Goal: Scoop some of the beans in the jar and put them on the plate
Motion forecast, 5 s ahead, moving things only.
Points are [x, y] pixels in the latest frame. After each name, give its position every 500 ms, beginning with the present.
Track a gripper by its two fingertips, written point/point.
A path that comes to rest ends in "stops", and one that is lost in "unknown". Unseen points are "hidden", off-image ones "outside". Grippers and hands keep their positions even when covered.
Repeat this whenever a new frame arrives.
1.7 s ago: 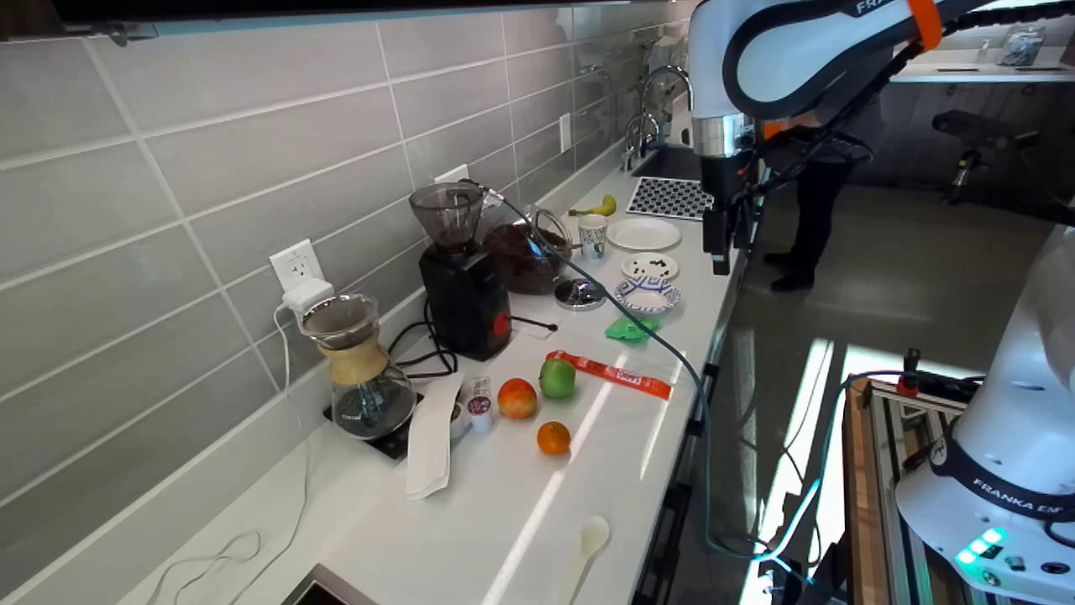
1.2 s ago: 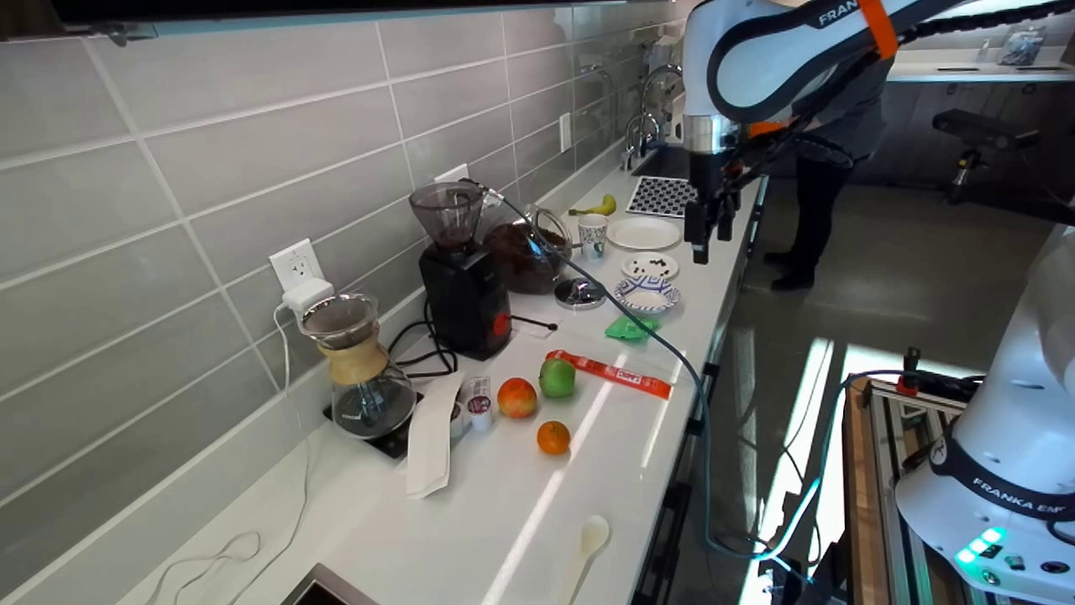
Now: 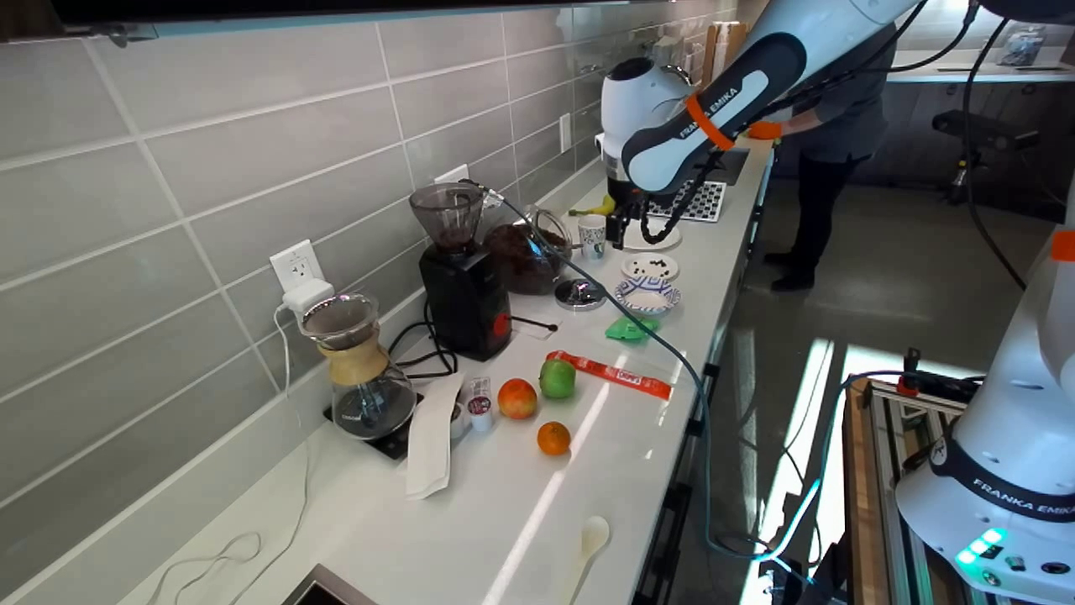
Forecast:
gripper: [634, 218]/[619, 246] [603, 216]/[596, 250] [587, 215]/[584, 251] [585, 225]/[579, 260] [578, 227]/[573, 256] [575, 237]/[572, 249] [573, 242]/[572, 244] [570, 237]/[570, 238] [568, 230]/[568, 231] [568, 236]/[569, 238] [572, 238]/[572, 239]

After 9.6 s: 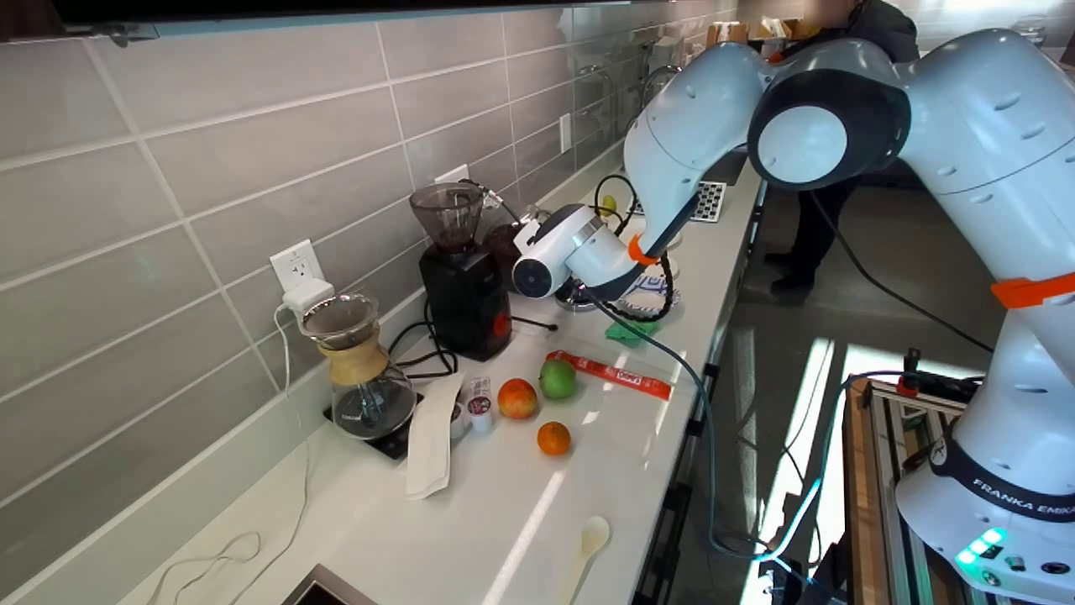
gripper: [570, 244]/[570, 245] [587, 236]/[587, 237] [608, 232]/[608, 233] [643, 241]/[643, 242] [674, 261]/[673, 262] [677, 272]/[676, 274] stops

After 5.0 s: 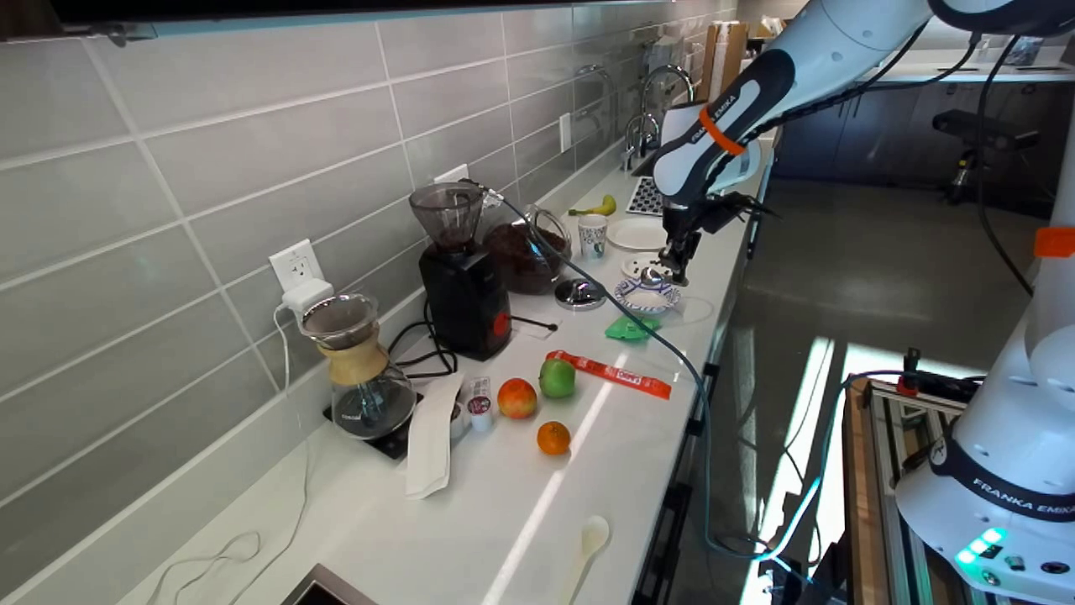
metal scoop: [663, 274] [662, 277] [662, 281] [664, 276] [651, 264] [629, 250] [607, 234] [586, 221] [576, 226] [563, 234] hidden
gripper: [679, 280]/[679, 281] [680, 280]/[679, 280] [681, 283]/[680, 283] [682, 281]/[682, 281] [677, 272]/[677, 273] [637, 253]/[636, 254] [624, 226]/[624, 228] [605, 214]/[605, 215] [597, 215]/[597, 216] [582, 218]/[582, 219] [574, 225]/[575, 226]

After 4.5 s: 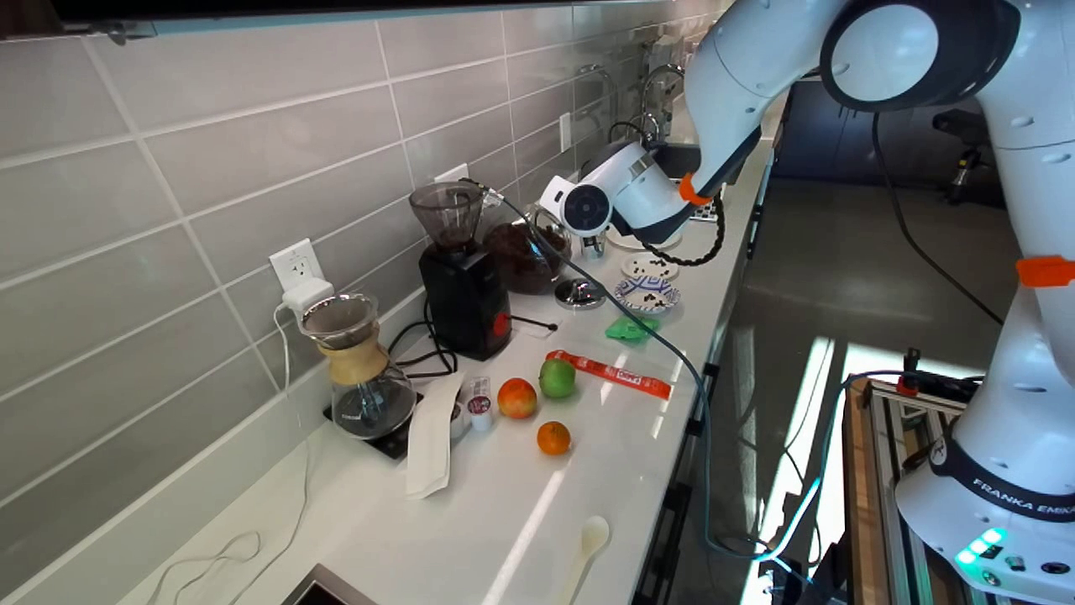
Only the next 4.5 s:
gripper: [583, 217]/[583, 219] [575, 225]/[575, 226] [571, 231]/[572, 232] [574, 239]/[575, 240] [570, 240]/[570, 241] [565, 234]/[568, 244] [564, 220]/[574, 249] [575, 226]/[585, 259] [603, 211]/[604, 246] [619, 203]/[611, 234]

